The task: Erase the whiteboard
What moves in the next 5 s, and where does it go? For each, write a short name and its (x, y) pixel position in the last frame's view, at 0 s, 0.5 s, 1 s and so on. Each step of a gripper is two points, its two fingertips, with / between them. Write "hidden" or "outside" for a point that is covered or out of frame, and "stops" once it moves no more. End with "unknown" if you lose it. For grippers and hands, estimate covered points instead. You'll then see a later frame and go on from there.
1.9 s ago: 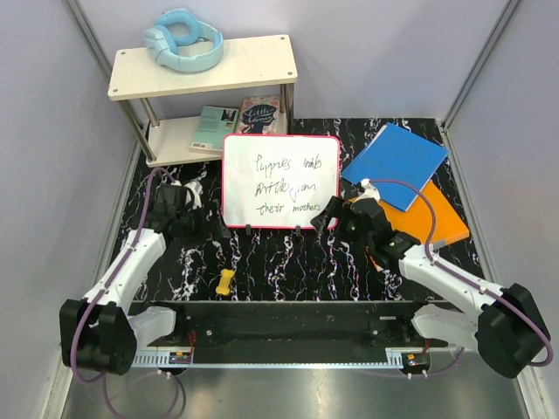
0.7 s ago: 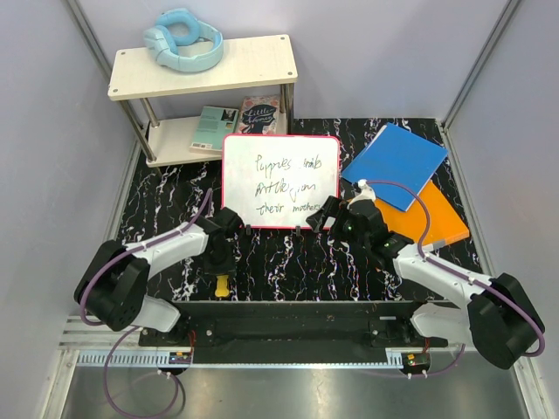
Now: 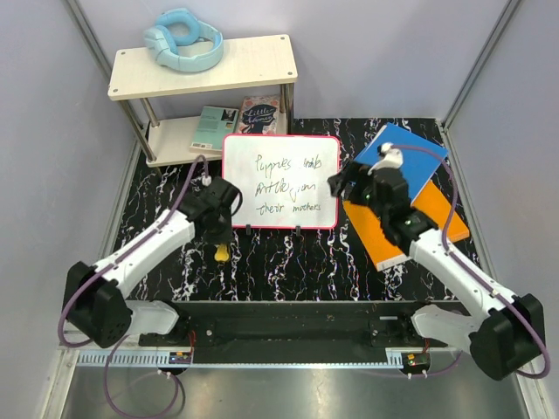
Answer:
yellow bone-shaped eraser: (222, 250) (221, 218) (232, 202) (241, 184) hidden hidden (292, 168) (259, 159) (250, 163) (282, 190) (323, 196)
robot's left gripper: (223, 243)/(226, 243) (221, 207)/(225, 207) (233, 193)/(237, 193) (238, 175)/(243, 175) (240, 163)/(245, 163) (253, 162)/(257, 163) (315, 161)/(319, 162) (266, 152)/(271, 152) (250, 149)/(254, 149) (274, 186)/(278, 187) (328, 183)/(332, 184)
robot's right gripper: (331, 179)/(358, 185) (343, 154)/(359, 160) (333, 146)/(344, 149) (329, 145)/(334, 148) (320, 149)/(321, 149) (322, 152)/(322, 152) (324, 156)/(324, 156) stops

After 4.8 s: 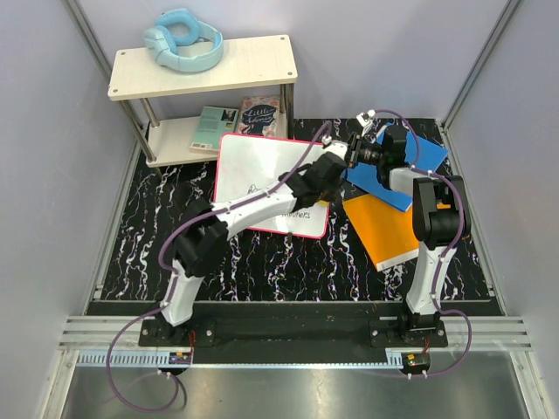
yellow bone-shaped eraser: (323, 196) hidden hidden hidden hidden (276, 194) (251, 189) (245, 194) (279, 199) (286, 208) (244, 207)
robot's left gripper: (325, 187)/(330, 188) (313, 163)/(318, 164) (256, 159)/(261, 159) (237, 186)/(242, 186) (298, 195)/(303, 197) (284, 186)/(289, 186) (251, 179)/(256, 178) (239, 191)/(243, 188) (277, 189)/(282, 189) (290, 198)/(295, 198) (230, 198)/(235, 196)

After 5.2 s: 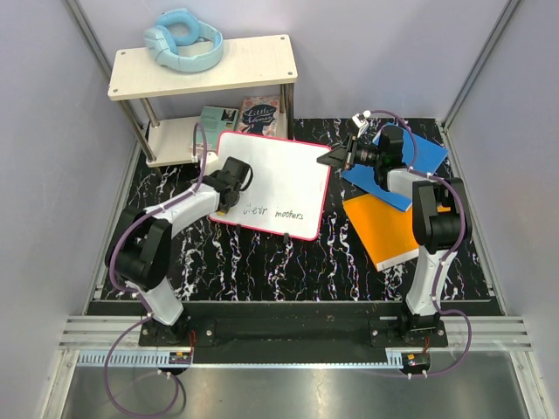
yellow bone-shaped eraser: (224, 205) hidden hidden (286, 220) (278, 219) (267, 236) (260, 250) (259, 250) hidden hidden hidden
robot's left gripper: (217, 201)/(221, 198) (234, 209)/(239, 209) (275, 212)/(280, 212) (284, 210)/(289, 210) (279, 207)/(284, 207) (259, 236)/(269, 236) (255, 251)/(270, 252) (260, 253)/(261, 253) (250, 219)/(253, 219) (230, 193)/(233, 193) (246, 203)/(250, 202)

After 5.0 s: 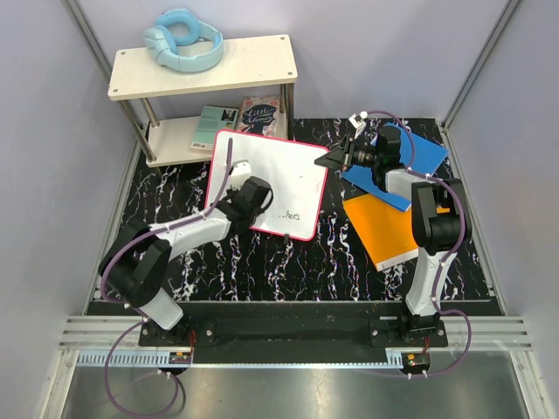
robot's left gripper: (248, 204)/(252, 203) (250, 210)/(253, 209) (223, 220)/(227, 218) (239, 211)/(244, 210) (293, 215)/(297, 216) (314, 218)/(318, 219) (289, 187)/(293, 187) (294, 179)/(299, 179) (289, 195)/(293, 196) (208, 202)/(212, 200) (179, 225)/(186, 218)
robot's right gripper: (316, 162)/(316, 162) (316, 163)/(316, 163) (314, 162)/(314, 162) (315, 162)/(315, 162) (315, 162)/(315, 162) (315, 161)/(316, 161) (315, 161)/(315, 161) (315, 162)/(316, 162) (314, 163)/(314, 162) (313, 164)/(314, 163) (310, 172)/(311, 171)

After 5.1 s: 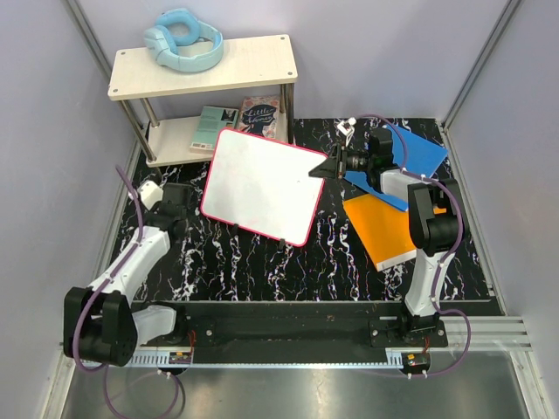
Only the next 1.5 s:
robot's left gripper: (175, 227)/(185, 217) (165, 240)/(187, 220) (167, 229)/(190, 210) (181, 225)/(205, 209)
robot's right gripper: (310, 173)/(311, 172) (309, 179)/(313, 175) (311, 176)/(319, 169) (335, 166)/(357, 165)

